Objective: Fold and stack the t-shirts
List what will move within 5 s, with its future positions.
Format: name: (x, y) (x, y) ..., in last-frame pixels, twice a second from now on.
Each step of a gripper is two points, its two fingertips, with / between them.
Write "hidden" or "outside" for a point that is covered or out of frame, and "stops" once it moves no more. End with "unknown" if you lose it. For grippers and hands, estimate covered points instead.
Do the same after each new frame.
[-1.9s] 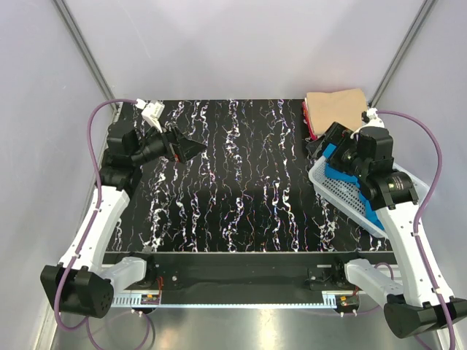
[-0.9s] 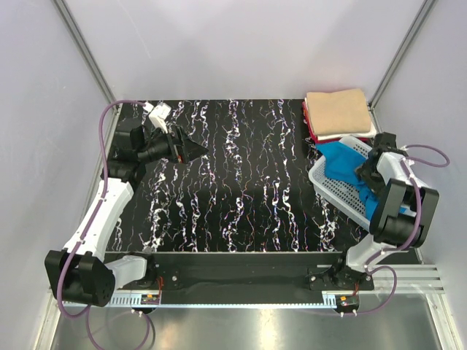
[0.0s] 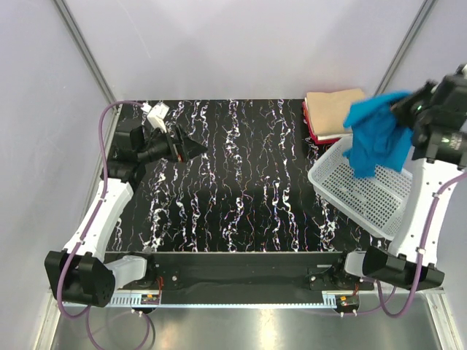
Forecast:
blue t-shirt: (378, 135) (291, 88) (231, 144) (230, 145) (230, 145) (230, 145) (231, 145) (211, 136) (208, 157) (211, 157) (217, 155)
robot's left gripper: (192, 147)/(207, 148) (189, 138)/(200, 135) (182, 170)/(190, 159) (198, 175)/(209, 166) (188, 176)/(200, 167) (196, 173)/(207, 166) (202, 167)/(202, 167) (170, 92)/(170, 92) (144, 93)/(144, 93) (160, 108)/(160, 108) (151, 120)/(151, 120)
robot's right gripper: (392, 103)/(392, 103) (297, 50)/(297, 50) (256, 140)/(274, 145) (262, 157)/(272, 158) (256, 172)/(264, 173) (256, 183)/(264, 183) (258, 183)/(258, 183) (281, 120)/(281, 120) (316, 107)/(316, 107) (304, 121)/(304, 121) (324, 112)/(324, 112)

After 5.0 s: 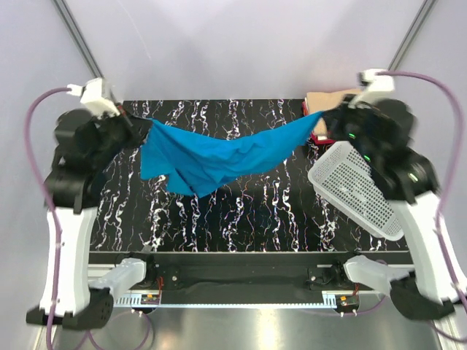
blue t-shirt: (217, 155) (227, 179) (218, 166) (219, 158) (220, 159) (222, 159) (223, 158) (223, 158) (223, 158) (229, 163) (233, 173)
robot's left gripper: (151, 120)/(151, 120) (157, 130)/(157, 130) (183, 112)/(183, 112) (189, 118)/(200, 113) (210, 177)/(220, 176) (208, 177)/(218, 175) (162, 167)/(172, 160) (166, 184)/(173, 178) (173, 180)/(173, 180) (207, 177)/(207, 177) (231, 203)/(231, 203)
robot's right gripper: (324, 112)/(324, 112) (319, 102)/(319, 102) (292, 136)/(292, 136) (285, 143)/(285, 143) (284, 143)/(284, 143) (283, 138)/(283, 138) (281, 108)/(289, 109) (260, 145)/(267, 147) (264, 155)/(272, 157) (280, 175)/(288, 178) (280, 179)/(288, 182)

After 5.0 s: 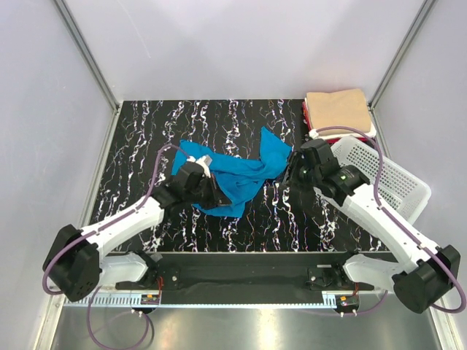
blue t-shirt: (233, 174) (227, 175) (224, 176) (229, 175) (228, 176) (227, 181) (232, 167) (238, 156) stops
robot's left gripper: (231, 202)/(231, 202) (193, 169)/(193, 169) (187, 150)/(187, 150) (213, 201)/(213, 201) (213, 212)/(213, 212) (183, 191)/(194, 189) (175, 200)/(184, 196) (183, 191)/(191, 186) (188, 188)/(196, 184) stops
robot's right gripper: (278, 180)/(286, 183) (246, 199)/(253, 200) (240, 188)/(251, 190) (246, 183)/(257, 186) (241, 193)/(252, 197) (244, 200)/(254, 203) (253, 179)/(253, 179) (256, 152)/(263, 154) (268, 195)/(276, 199) (266, 198)/(273, 203) (267, 203)/(273, 207)

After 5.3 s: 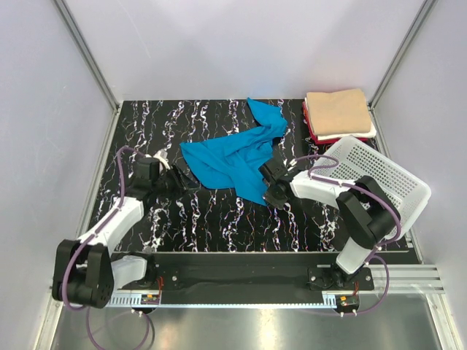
blue t-shirt: (240, 155) (243, 154) (250, 156) (252, 144) (243, 116) (228, 121) (224, 145) (220, 165) stops
robot's left gripper: (191, 191)/(197, 186) (186, 182)/(193, 176) (193, 175)/(198, 171) (208, 167)/(208, 167) (172, 57)/(172, 57) (165, 196)/(167, 194) (146, 192)/(154, 183) (155, 196)/(165, 188) (163, 196)/(173, 191) (161, 205)/(169, 199) (166, 216)/(173, 210)
robot's right gripper: (269, 204)/(269, 204) (277, 153)/(277, 153) (288, 125)/(288, 125) (291, 120)/(291, 120) (331, 25)/(331, 25) (286, 162)/(286, 162) (286, 170)/(286, 170) (301, 168)/(301, 168) (299, 169)/(299, 169) stops

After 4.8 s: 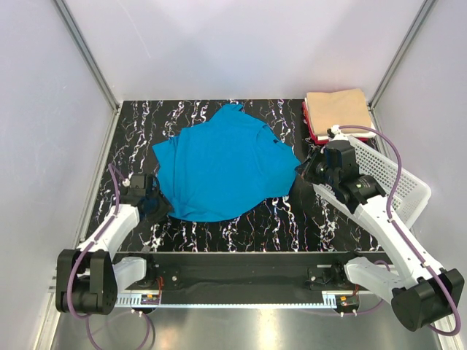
blue t-shirt: (220, 166) (220, 166) (220, 167) (225, 146) (220, 143) (213, 144) (209, 132) (210, 151) (210, 162) (208, 139) (206, 89)
robot's left gripper: (165, 217)/(173, 210) (167, 215)/(171, 212) (168, 205)/(168, 205) (144, 127)/(144, 127) (108, 138)/(108, 138) (143, 99)/(143, 99) (124, 41)/(124, 41) (134, 155)/(134, 155) (136, 187)/(136, 187) (122, 133)/(122, 133) (103, 35)/(103, 35)
robot's right gripper: (297, 169)/(297, 169) (295, 169)/(295, 169) (293, 170)/(293, 170) (296, 136)/(296, 136) (327, 152)/(327, 152) (267, 73)/(267, 73) (308, 38)/(308, 38) (295, 149)/(295, 149) (293, 188)/(293, 188) (287, 123)/(287, 123) (304, 24)/(304, 24)

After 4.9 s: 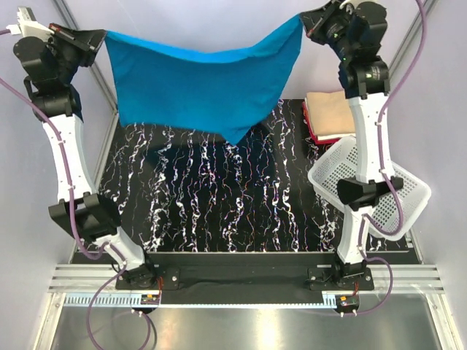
blue t-shirt: (205, 86) (216, 112) (237, 171) (224, 139) (235, 77) (223, 138) (212, 184) (208, 177) (203, 152) (210, 156) (212, 170)
robot's left gripper: (102, 30)/(102, 30) (95, 78)/(95, 78) (100, 80)/(100, 80) (129, 59)/(129, 59) (112, 59)/(112, 59) (121, 168)/(121, 168) (119, 190)/(119, 190) (112, 197)/(112, 197) (85, 123)/(85, 123) (74, 113)/(74, 113) (86, 91)/(86, 91)
robot's right gripper: (301, 15)/(301, 15) (341, 79)/(341, 79) (351, 50)/(351, 50) (301, 30)/(301, 30) (336, 36)/(336, 36) (302, 171)/(302, 171) (298, 194)/(298, 194) (293, 187)/(293, 187) (309, 108)/(309, 108) (360, 119)/(360, 119) (323, 53)/(323, 53)

